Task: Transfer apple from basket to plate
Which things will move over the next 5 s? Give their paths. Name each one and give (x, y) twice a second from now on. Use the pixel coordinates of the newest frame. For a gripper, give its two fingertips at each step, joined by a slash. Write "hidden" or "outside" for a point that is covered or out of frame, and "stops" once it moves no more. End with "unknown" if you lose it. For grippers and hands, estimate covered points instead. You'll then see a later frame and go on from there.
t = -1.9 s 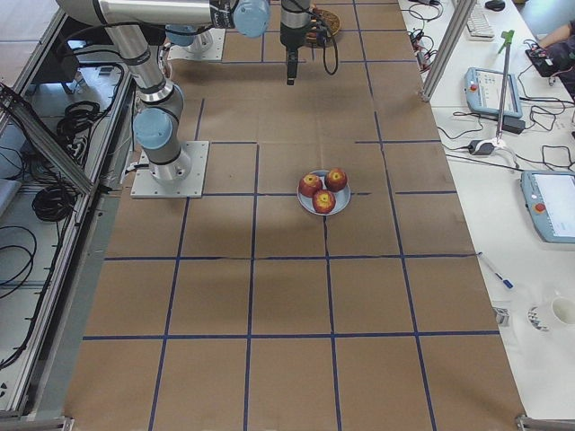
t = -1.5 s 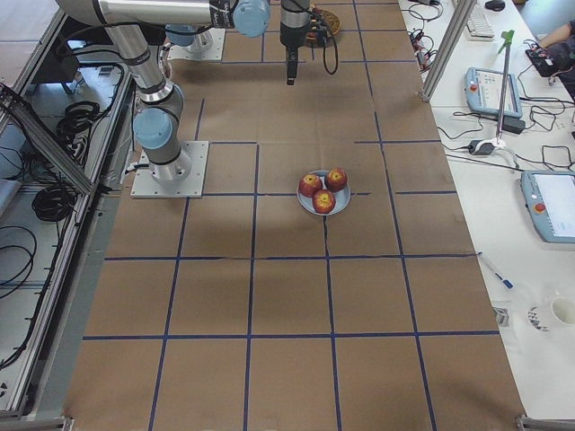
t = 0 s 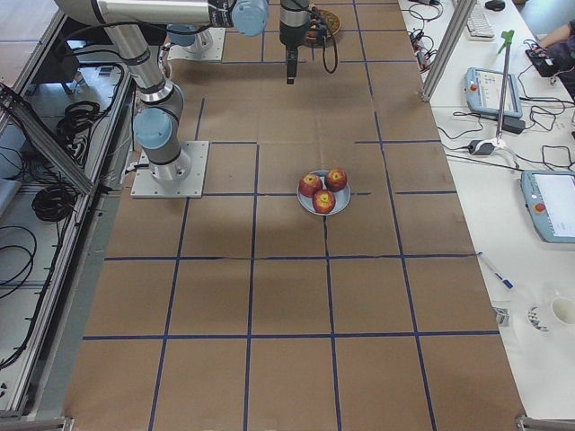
red-yellow apple: hidden hidden hidden hidden hidden hidden hidden hidden hidden (318, 11) (317, 29)
robot's left gripper: outside outside outside/(312, 2) (320, 8)/(316, 18) (317, 21)/(314, 30) (317, 26)/(313, 36) (316, 29)/(312, 38) (316, 32)/(314, 39) (320, 30)/(318, 35) (324, 28)/(322, 34) (320, 40)/(319, 46)

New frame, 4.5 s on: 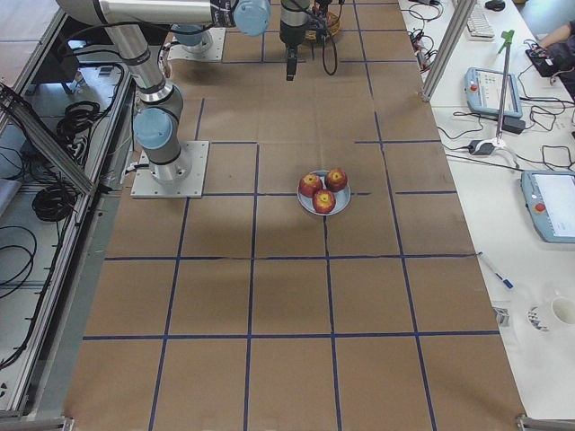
red-yellow apple: (318, 11) (317, 30) (315, 50) (314, 67) (314, 82) (314, 86) (315, 89) stops
robot's left gripper: (324, 29)/(322, 35) (320, 40)/(319, 47) (314, 54)/(314, 61) (313, 70)/(313, 77) (314, 84)/(314, 92) (315, 91)/(315, 99) (316, 91)/(315, 101) (316, 86)/(315, 99) (317, 71)/(316, 84) (314, 33)/(313, 45) outside/(297, 5)

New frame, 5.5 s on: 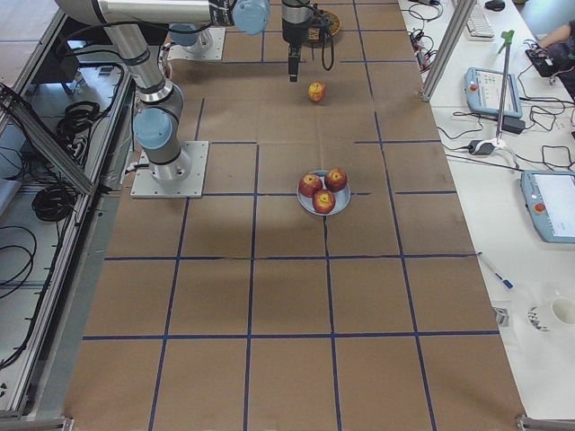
red-yellow apple: (316, 92) (316, 92) (316, 92) (316, 92) (316, 92) (319, 89) (323, 84) (327, 79) (333, 100) (336, 133) (326, 168)
robot's right gripper: (297, 63)/(294, 81) (308, 59)/(307, 76) (321, 52)/(320, 66) (322, 66)/(321, 80) (323, 82)/(321, 95) (318, 88)/(317, 101) (319, 90)/(319, 98) (327, 78)/(326, 85) (333, 92)/(335, 101) (335, 134)/(340, 145) (322, 169)/(326, 181)

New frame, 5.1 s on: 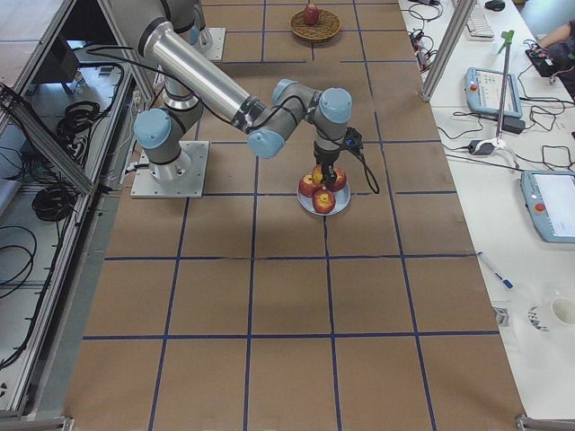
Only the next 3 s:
robot's right gripper: (319, 172)/(324, 184) (318, 176)/(323, 188) (322, 176)/(326, 188) (326, 169)/(333, 188) (332, 137)/(340, 158) (317, 86)/(321, 105) (303, 65)/(304, 82)

